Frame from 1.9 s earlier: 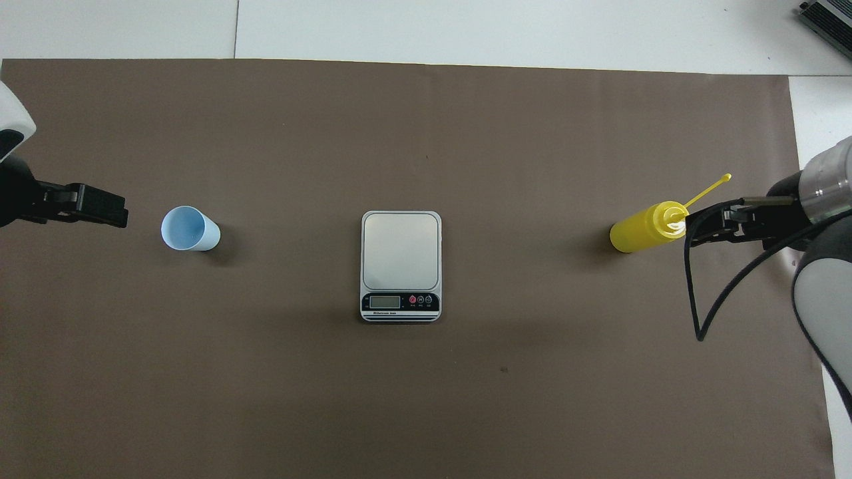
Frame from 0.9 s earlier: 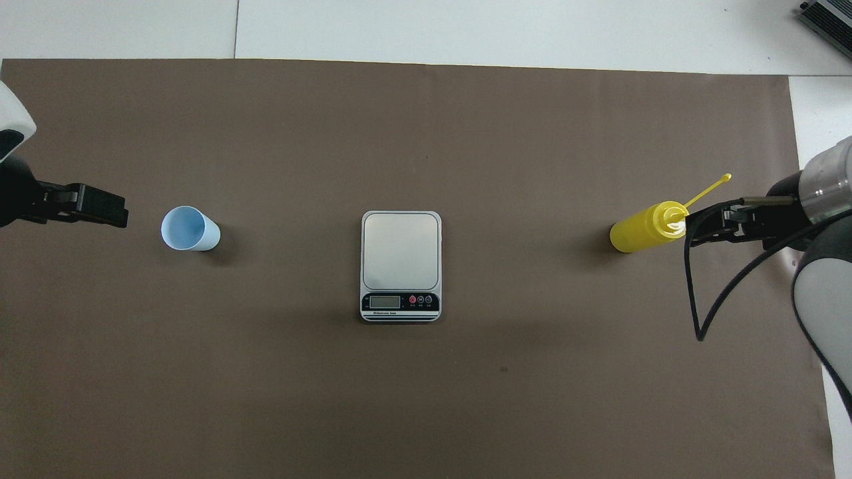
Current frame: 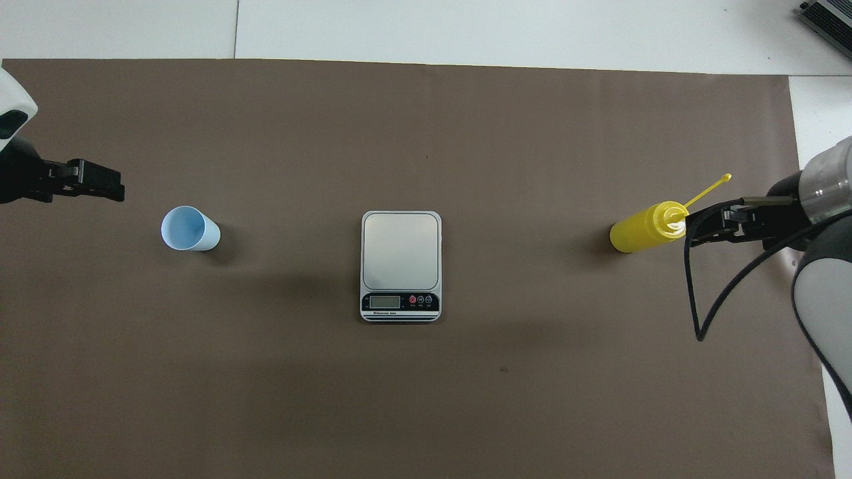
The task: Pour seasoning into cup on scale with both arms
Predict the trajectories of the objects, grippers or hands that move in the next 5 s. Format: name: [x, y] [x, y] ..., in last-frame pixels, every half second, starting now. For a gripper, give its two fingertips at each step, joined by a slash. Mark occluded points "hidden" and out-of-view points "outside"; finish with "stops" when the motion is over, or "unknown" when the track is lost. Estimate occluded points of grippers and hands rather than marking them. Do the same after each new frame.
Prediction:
light blue cup: [190, 229] [190, 229] [190, 229] [190, 229] [189, 230] [185, 209] [273, 202] [358, 217] [389, 234] [401, 245] [402, 246]
robot's left gripper: [125, 186]/[62, 191] [164, 209]/[112, 225] [177, 226]/[129, 246] [179, 232]/[145, 247] [167, 236]/[165, 237] [149, 209]/[147, 210] [264, 200]/[262, 200] [346, 223]/[344, 224] [372, 237]/[370, 238] [384, 247]/[382, 247] [385, 230]/[344, 239]
robot's right gripper: [763, 241]/[691, 239] [763, 241]/[691, 239] [763, 241]/[691, 239] [763, 242]/[691, 239] [762, 242]/[691, 239] [762, 242]/[691, 239] [763, 242]/[691, 239] [772, 242]/[700, 238] [786, 243]/[714, 237] [787, 239]/[715, 228] [783, 243]/[718, 215]

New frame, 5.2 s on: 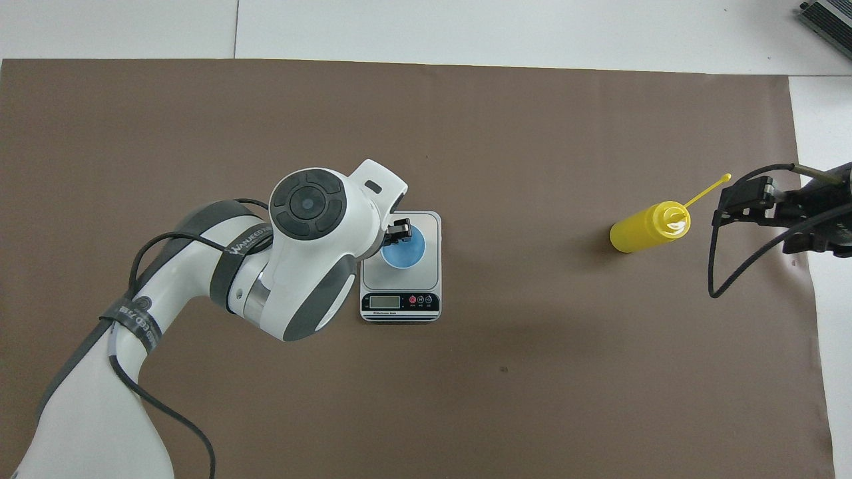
yellow squeeze bottle: [648, 226] [648, 226] [648, 226] [648, 226] [648, 226] [648, 225] [637, 212] [608, 196] [570, 184] [477, 200] [482, 195]
robot's left gripper: [346, 211]/[293, 223] [234, 205]/[176, 210] [162, 222]/[96, 220] [105, 225]/[29, 224] [108, 223]/[32, 222] [90, 215]/[10, 214] stops
robot's right gripper: [785, 241]/[725, 207] [787, 243]/[758, 185] [772, 245]/[758, 191] [713, 249]/[705, 200] [663, 250]/[655, 203] [645, 246]/[638, 202] [639, 236]/[634, 203] [580, 208]/[578, 177] [520, 204]/[519, 173] [483, 217]/[478, 187] [474, 217]/[464, 189]

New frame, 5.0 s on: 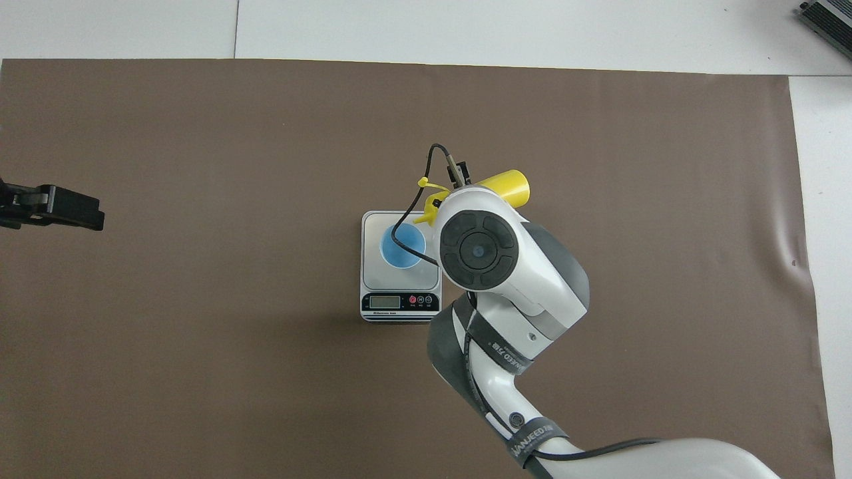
yellow squeeze bottle: [482, 196] [487, 190] [492, 185] [484, 186] [482, 186] [484, 186] [487, 187] [512, 185] [567, 179] [610, 189] [616, 199]
robot's right gripper: [474, 218]/[465, 189] [479, 213]/[463, 188] [484, 205]/[468, 184] [478, 205]/[462, 184] [475, 204]/[459, 183] [475, 204]/[460, 182] [485, 206]/[475, 182] [523, 201]/[518, 174] [566, 199]/[563, 171] [607, 205]/[606, 178] [602, 221]/[602, 194]

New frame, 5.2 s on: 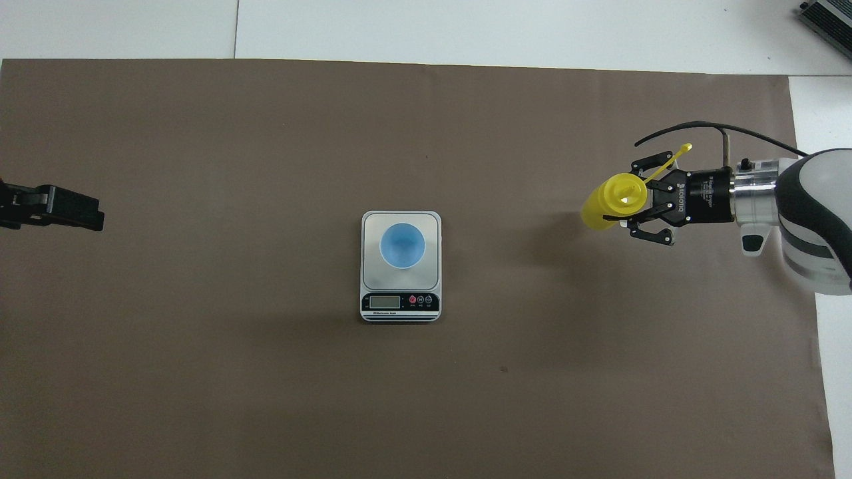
yellow squeeze bottle: [614, 201] [611, 218] [609, 222] stops
robot's right gripper: [603, 227]/[603, 201] [600, 237]/[600, 212] [599, 236]/[600, 211] [599, 247]/[598, 210] [636, 248]/[634, 200] [696, 233]/[692, 181] [738, 231]/[724, 175] [734, 264]/[695, 215] [756, 236]/[696, 207] [750, 219]/[683, 204] [733, 235]/[665, 229]

